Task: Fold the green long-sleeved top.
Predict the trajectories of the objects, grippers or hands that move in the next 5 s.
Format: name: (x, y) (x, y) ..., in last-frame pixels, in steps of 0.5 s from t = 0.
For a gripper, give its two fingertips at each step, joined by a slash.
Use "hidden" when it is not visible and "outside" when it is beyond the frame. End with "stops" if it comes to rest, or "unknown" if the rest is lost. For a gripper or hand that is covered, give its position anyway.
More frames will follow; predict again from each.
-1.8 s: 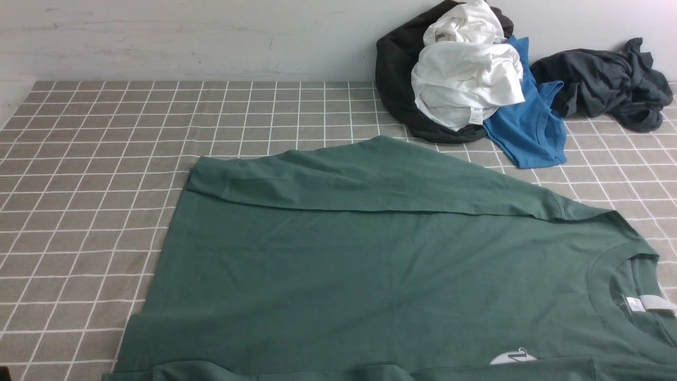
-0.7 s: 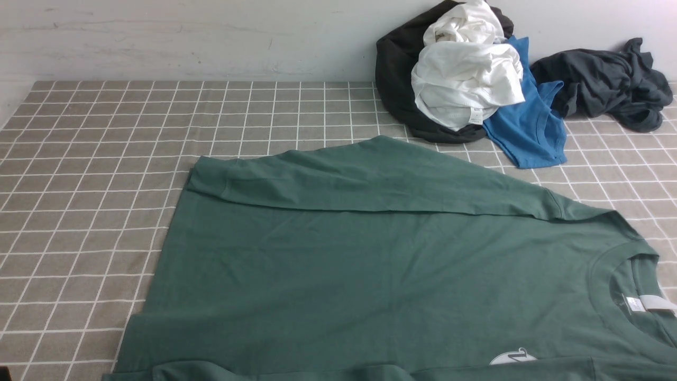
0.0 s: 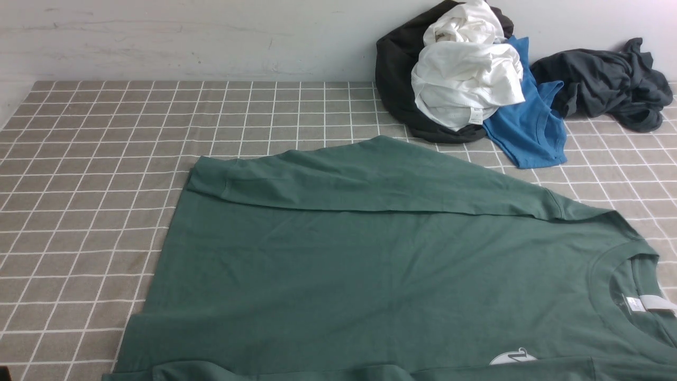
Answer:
robot's left gripper: outside (36, 359)/(36, 359) (52, 347)/(52, 347) (19, 308)/(20, 308) outside (146, 369)/outside (167, 377)/outside (171, 305)/(173, 306) (190, 235)/(201, 242) (164, 179)/(192, 187) (197, 178)/(222, 181)
robot's right gripper: outside outside outside outside (609, 379)/(609, 379) (604, 378)/(604, 378) (603, 376)/(603, 376) (601, 371)/(601, 371) (602, 371)/(602, 371) (599, 348)/(599, 348) (591, 320)/(591, 320)

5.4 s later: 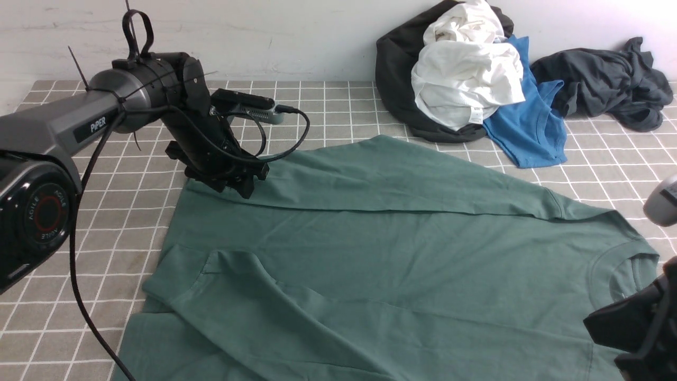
robot's left gripper: (226, 188)/(249, 194) (234, 191)/(236, 191) (221, 157)/(221, 157) (211, 181)/(230, 187) (218, 192)/(235, 197) (225, 188)/(227, 189) (169, 241)/(172, 241) (166, 359)/(171, 360) outside outside outside
robot's right gripper: (595, 328)/(595, 327) (601, 343)/(601, 343) (603, 324)/(603, 324) (602, 320)/(602, 320) (604, 324)/(604, 324) (604, 325)/(604, 325) (609, 331)/(609, 331) (614, 351)/(614, 350) outside outside outside

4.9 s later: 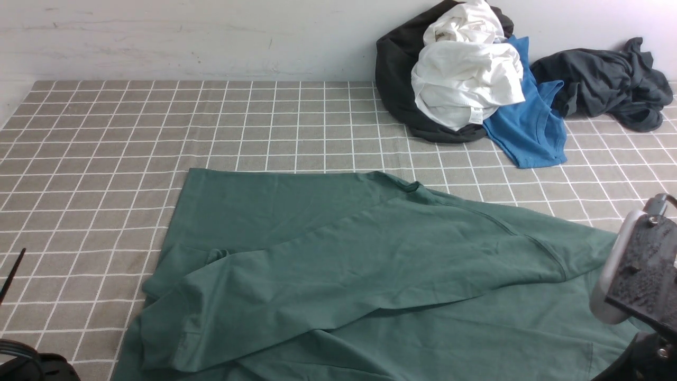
green long-sleeved top: (385, 287) (385, 287) (385, 287) (382, 288) (378, 289) (377, 290) (377, 290) (367, 282) (360, 247) (360, 238) (363, 242)
robot's left gripper: outside outside outside outside outside outside outside (110, 358)/(111, 360) (153, 172)/(153, 174) (174, 168)/(176, 171) (155, 164)/(180, 181)
robot's right gripper: outside outside outside outside outside outside outside (535, 348)/(535, 345) (500, 212)/(501, 210) (471, 199)/(474, 194) (439, 201)/(457, 189)

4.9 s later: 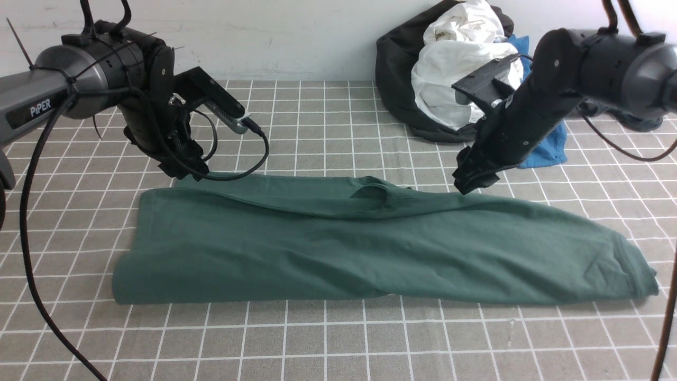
green long-sleeved top: (363, 242) (363, 242) (363, 241) (363, 240) (361, 241) (361, 241) (393, 237) (441, 232) (373, 244) (363, 249) (363, 249)
robot's left gripper: (164, 154)/(183, 172) (173, 191)/(182, 197) (175, 200)/(175, 200) (167, 197)/(167, 197) (180, 265)/(180, 265) (175, 272)/(175, 272) (160, 225)/(160, 225) (120, 156)/(120, 156) (64, 126)/(64, 126) (58, 124)/(58, 124) (85, 140)/(85, 140)
robot's right gripper: (460, 189)/(477, 175) (374, 237)/(386, 227) (406, 154)/(421, 152) (560, 122)/(579, 117) (648, 246)/(674, 246) (612, 272)/(665, 279) (627, 272)/(633, 272) (663, 81)/(669, 80) (334, 170)/(338, 168) (253, 204)/(272, 199) (348, 223)/(378, 205)

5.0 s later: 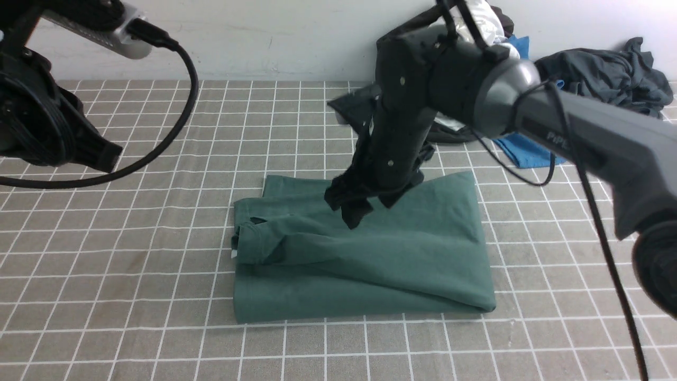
green long-sleeved top: (363, 249) (352, 258) stops
robot's left gripper: (85, 140)/(85, 140) (113, 158)/(113, 158) (3, 250)/(3, 250) outside outside outside outside outside outside outside outside
robot's right gripper: (348, 223)/(378, 205) (299, 289)/(325, 266) (394, 171)/(414, 154) (570, 179)/(570, 179) (665, 175)/(665, 175) (658, 194)/(658, 194) outside outside outside stops

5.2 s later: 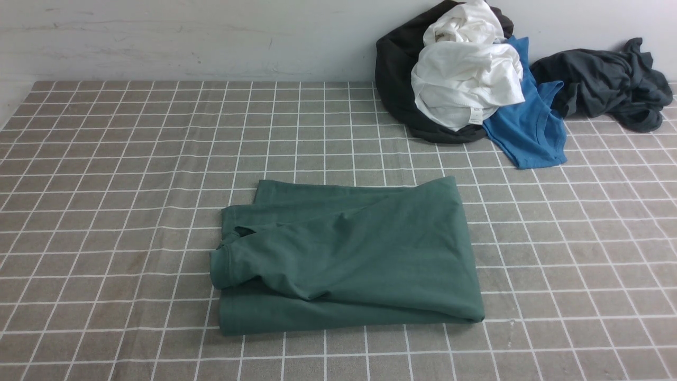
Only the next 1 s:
robot's left gripper: outside (7, 380)/(7, 380) (10, 380)/(10, 380)

